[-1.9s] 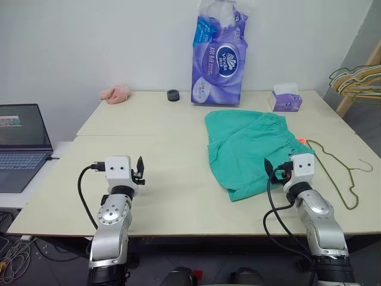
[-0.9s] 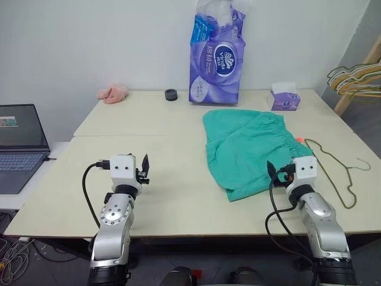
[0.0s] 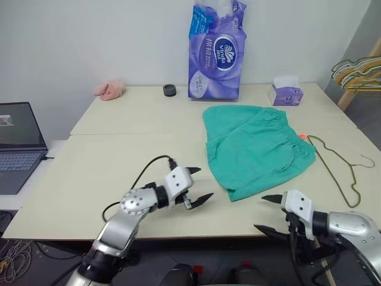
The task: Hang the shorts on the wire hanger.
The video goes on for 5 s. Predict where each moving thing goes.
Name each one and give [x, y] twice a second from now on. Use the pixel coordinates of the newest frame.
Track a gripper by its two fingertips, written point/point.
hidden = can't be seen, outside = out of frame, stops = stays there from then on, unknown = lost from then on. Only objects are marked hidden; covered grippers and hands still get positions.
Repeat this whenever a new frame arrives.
green shorts: [251, 150] [246, 148] [236, 146] [228, 145] [220, 143] [204, 164] [205, 183] [210, 189] [217, 181] [216, 181] [211, 186]
olive green wire hanger: [341, 169] [333, 165] [323, 159] [320, 157] [318, 156] [318, 157] [321, 158] [321, 159] [321, 159] [316, 156] [311, 155]
left gripper: [201, 169]/[214, 193] [228, 181]/[239, 195] [216, 181]/[220, 186] [197, 174]/[197, 179] [175, 164]/[173, 173] [153, 212]/[155, 222] [149, 237]/[152, 248] [165, 233]/[164, 247] [182, 185]/[194, 207] [199, 182]/[203, 213] [186, 207]/[183, 239]
right gripper: [261, 198]/[254, 225] [270, 194]/[261, 221] [286, 174]/[274, 199] [278, 163]/[271, 178] [264, 153]/[264, 157] [238, 174]/[240, 176] [255, 193]/[260, 198] [266, 195]/[270, 205] [294, 163]/[286, 189] [339, 154]/[316, 161] [339, 154]/[319, 161]

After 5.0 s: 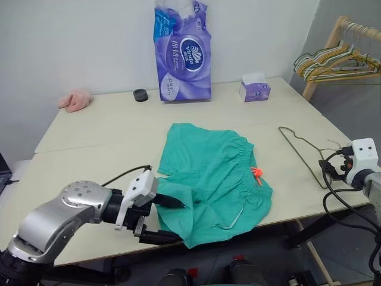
green shorts: [211, 186] [203, 194] [197, 195] stops
olive green wire hanger: [311, 155] [313, 155] [304, 153] [299, 148] [295, 143] [266, 141] [231, 147] [209, 151] [207, 150] [214, 155] [221, 163]
left gripper: [186, 207]/[183, 239] [171, 174]/[171, 209] [193, 158]/[198, 190] [179, 141]/[189, 168] [166, 123]/[181, 145] [162, 125]/[178, 143] [173, 154]/[183, 173] [182, 175]/[188, 193] [185, 183]/[188, 189] [186, 182]/[188, 186] [185, 177]/[187, 181]
right gripper: [339, 154]/[319, 161] [335, 151]/[317, 157] [318, 161]/[305, 164] [317, 156]/[308, 159] [315, 151]/[310, 153] [291, 144]/[289, 147] [258, 140]/[258, 143] [237, 137]/[237, 140] [236, 136]/[237, 140] [248, 143]/[244, 162] [271, 144]/[261, 170]

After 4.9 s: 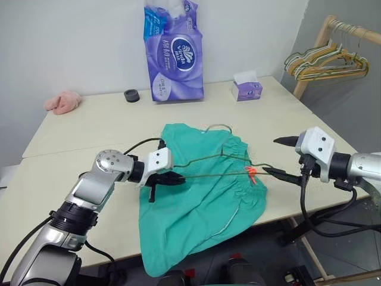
green shorts: [196, 194] [195, 194] [195, 194] [194, 194] [194, 194] [194, 194] [194, 194] [194, 193] [196, 188] [189, 191] [185, 195]
olive green wire hanger: [220, 163] [222, 166] [223, 170] [225, 173] [271, 170] [281, 168] [270, 165] [263, 160] [251, 139] [224, 145] [213, 157]
left gripper: [185, 177]/[186, 181] [189, 176]/[190, 182] [193, 175]/[194, 182] [195, 166]/[198, 181] [183, 158]/[187, 173] [179, 156]/[184, 170] [174, 148]/[180, 162] [168, 142]/[175, 155] [163, 135]/[173, 149] [160, 112]/[173, 133] [172, 129]/[177, 154]
right gripper: [273, 141]/[262, 168] [264, 158]/[257, 177] [255, 175]/[251, 185] [250, 191]/[249, 194] [286, 197]/[285, 199] [293, 199]/[292, 202] [281, 191]/[280, 193] [270, 183]/[268, 185] [251, 161]/[250, 163] [235, 165]/[234, 168] [230, 170]/[229, 173]

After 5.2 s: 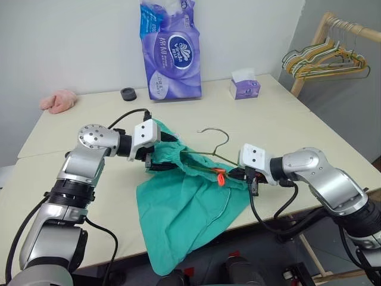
green shorts: [183, 197] [183, 197] [184, 197] [185, 198] [185, 198] [185, 197] [188, 195] [189, 199] [194, 199] [204, 200] [207, 198]
olive green wire hanger: [210, 161] [210, 165] [212, 161] [214, 153] [212, 150] [211, 148] [209, 141] [206, 159] [205, 162] [207, 165] [212, 164]
left gripper: [178, 140]/[179, 166] [176, 150]/[179, 170] [182, 170]/[184, 173] [185, 168]/[186, 170] [184, 166]/[186, 168] [183, 164]/[185, 166] [180, 161]/[181, 164] [170, 174]/[172, 177] [171, 171]/[172, 174] [176, 174]/[177, 177] [181, 173]/[183, 176]
right gripper: [229, 172]/[227, 175] [229, 173]/[228, 176] [233, 170]/[233, 175] [273, 155]/[267, 178] [266, 167]/[257, 186] [248, 173]/[243, 182] [253, 175]/[251, 178] [254, 175]/[252, 178] [253, 171]/[252, 175] [248, 156]/[247, 162] [248, 157]/[245, 167]

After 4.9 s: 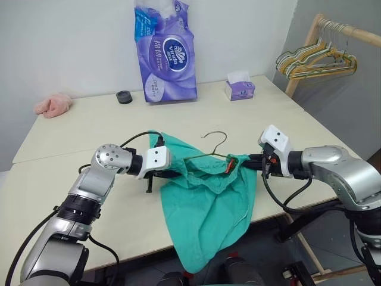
green shorts: [206, 197] [210, 199] [212, 200] [212, 200] [213, 200] [214, 200] [216, 201] [219, 202] [222, 201] [238, 195] [275, 181]
olive green wire hanger: [211, 163] [216, 165] [219, 167] [221, 168] [222, 168] [223, 167] [226, 168] [230, 172] [232, 170] [254, 162] [309, 148]
left gripper: [180, 173]/[182, 175] [185, 176]/[187, 178] [188, 178]/[190, 181] [190, 180]/[192, 182] [185, 172]/[188, 179] [178, 161]/[183, 176] [171, 156]/[174, 165] [171, 153]/[172, 157] [173, 152]/[174, 157] [185, 153]/[188, 163] [211, 151]/[215, 167]
right gripper: [244, 157]/[242, 164] [266, 159]/[258, 180] [265, 163]/[259, 182] [256, 168]/[255, 181] [256, 176]/[256, 184] [259, 182]/[258, 186] [262, 186]/[261, 189] [268, 193]/[267, 196] [271, 192]/[269, 196] [285, 186]/[283, 189] [321, 176]/[319, 180]

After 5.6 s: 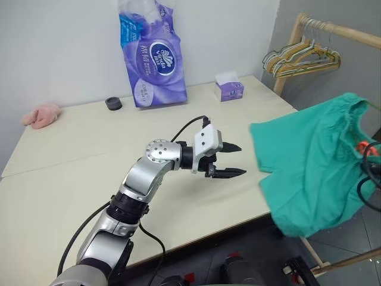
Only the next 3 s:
green shorts: [318, 165] [360, 166] [361, 176] [366, 184] [363, 192] [351, 187] [370, 251]
left gripper: [242, 150]/[247, 172] [274, 147]/[277, 173] [298, 135]/[301, 164] [296, 135]/[299, 166] [297, 130]/[300, 167] [207, 113]/[224, 133] [108, 160]/[129, 159]
right gripper: [364, 164]/[363, 168] outside outside outside outside [317, 97]/[285, 112] [242, 125]/[221, 136]

